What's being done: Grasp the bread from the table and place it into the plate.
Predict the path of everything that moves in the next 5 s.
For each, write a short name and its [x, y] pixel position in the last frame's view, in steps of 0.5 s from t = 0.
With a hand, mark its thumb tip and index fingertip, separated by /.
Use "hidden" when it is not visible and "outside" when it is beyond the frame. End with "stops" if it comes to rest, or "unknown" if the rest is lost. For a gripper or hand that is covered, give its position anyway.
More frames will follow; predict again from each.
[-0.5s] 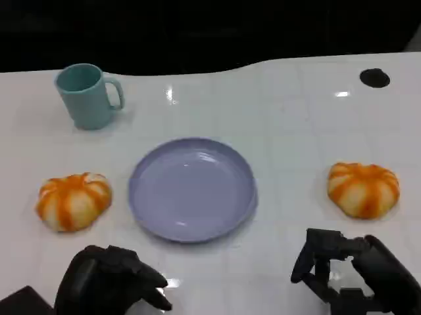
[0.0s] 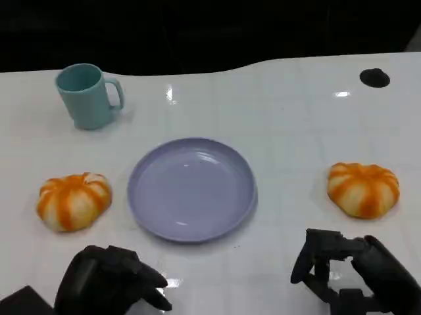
orange striped ring bread: [363, 190] [363, 190] [363, 190] [363, 190] [363, 190] [363, 190] [363, 190] [366, 186] [363, 186] [353, 186] [317, 184]
right robot hand: [303, 276]/[293, 281] [302, 267]/[288, 265] [300, 259]/[283, 249] [312, 238]/[291, 198] [339, 228]/[317, 161] [347, 230]/[320, 164] [354, 223]/[330, 162] [360, 219]/[341, 164] [356, 215]/[340, 169] [345, 211]/[330, 175] [314, 212]/[296, 176]

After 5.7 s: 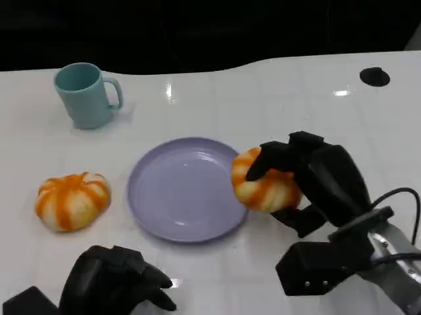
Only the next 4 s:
orange striped ring bread: [267, 180] [240, 186] [213, 193] [193, 199] [200, 203] stops
right robot hand: [271, 212]/[247, 179] [247, 210]/[222, 171] [223, 208]/[197, 163] [207, 209]/[180, 157] [227, 215]/[201, 162] [254, 213]/[235, 177] [277, 233]/[261, 209] [300, 253]/[287, 241] [319, 268]/[309, 267]

